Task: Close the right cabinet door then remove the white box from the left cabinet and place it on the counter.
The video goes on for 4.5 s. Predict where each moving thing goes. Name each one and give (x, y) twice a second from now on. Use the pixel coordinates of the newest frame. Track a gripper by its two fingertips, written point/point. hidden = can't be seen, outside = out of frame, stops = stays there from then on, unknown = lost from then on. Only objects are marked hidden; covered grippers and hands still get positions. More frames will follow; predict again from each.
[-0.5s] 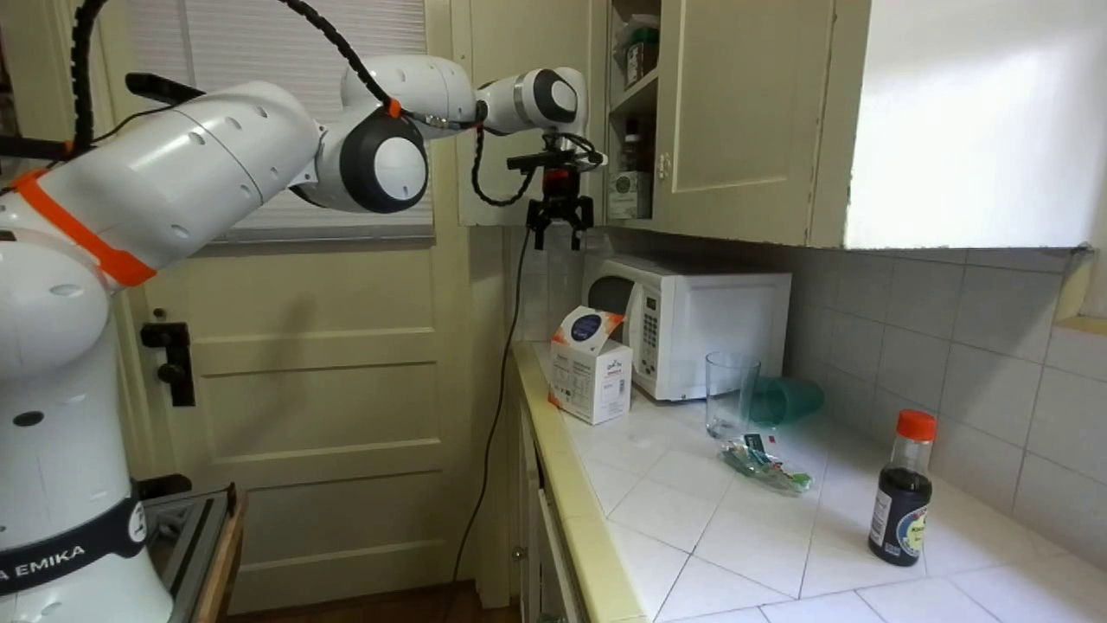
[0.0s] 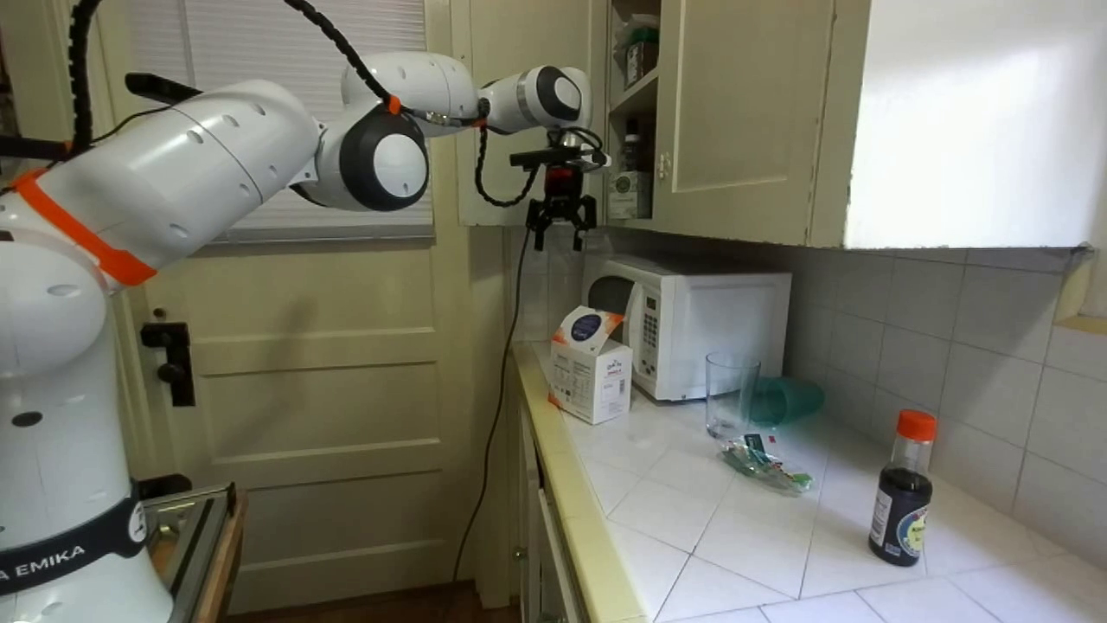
gripper: (578, 251)/(542, 252) (573, 258)/(540, 256) (547, 273)/(526, 267) (509, 274)/(505, 269) (487, 272)/(494, 267) (479, 269)/(482, 269) (490, 244)/(481, 249) (510, 234)/(500, 234) (512, 229)/(500, 232) (516, 191)/(495, 196)

